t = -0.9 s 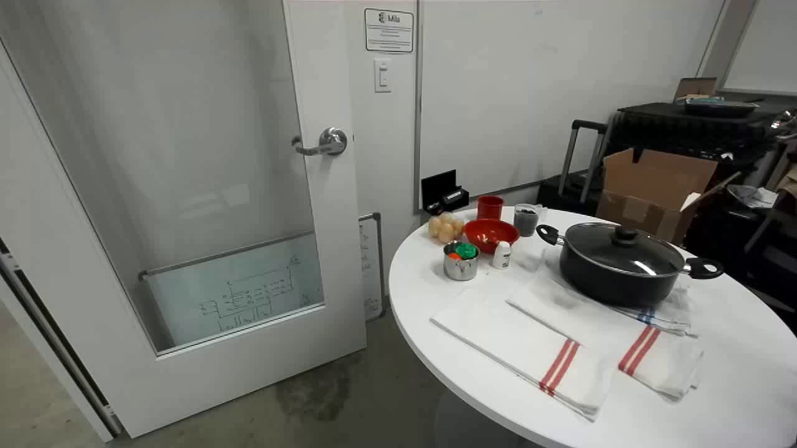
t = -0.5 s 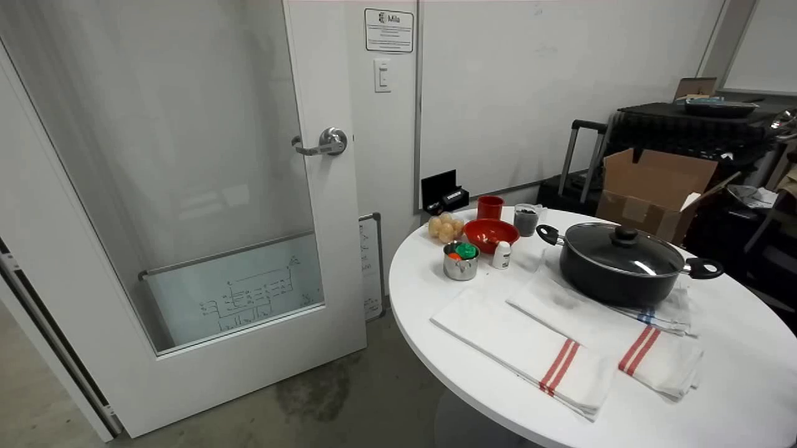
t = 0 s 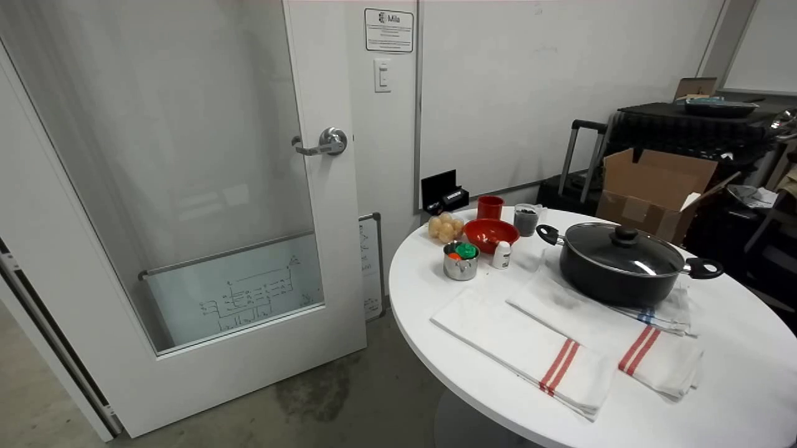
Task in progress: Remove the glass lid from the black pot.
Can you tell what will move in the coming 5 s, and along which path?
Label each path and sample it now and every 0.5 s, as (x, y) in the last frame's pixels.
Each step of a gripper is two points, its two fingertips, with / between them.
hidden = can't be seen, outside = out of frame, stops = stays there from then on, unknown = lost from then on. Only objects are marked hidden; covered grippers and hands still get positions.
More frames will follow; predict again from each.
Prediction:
glass lid with black knob: (624, 249) (624, 249) (624, 249) (624, 249) (624, 249) (624, 249) (624, 249) (623, 249) (623, 248) (624, 243) (625, 220)
gripper: outside outside (744, 182)/(739, 194) (686, 197)/(683, 210) (655, 217)/(651, 231) (640, 228)/(636, 242) (633, 226)/(627, 240) (630, 229)/(625, 241) (625, 232)/(623, 240) (626, 227)/(623, 234) (629, 202)/(626, 209)

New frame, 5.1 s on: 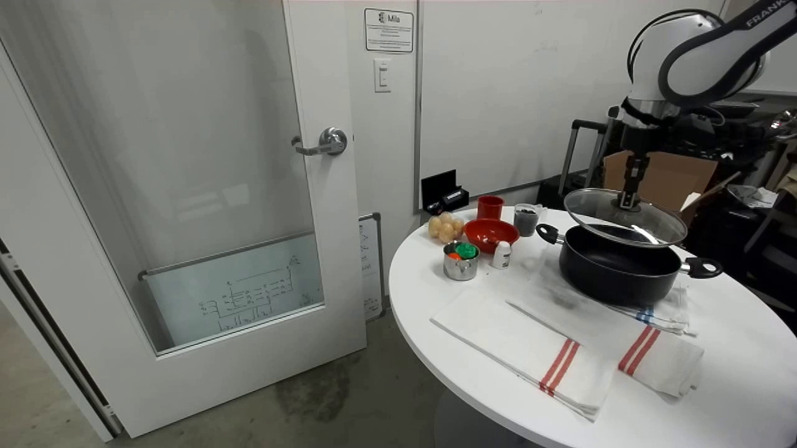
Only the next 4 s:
glass lid with black knob: (625, 217) (606, 223) (581, 250) (562, 291) (553, 307) (544, 324) stops
gripper: (628, 200)/(626, 207) (607, 203)/(608, 212) (576, 226)/(583, 237) (552, 267)/(564, 281) (541, 298)/(555, 312) (535, 303)/(549, 318) (535, 298)/(552, 315) (527, 278)/(554, 303) (530, 262)/(560, 286)

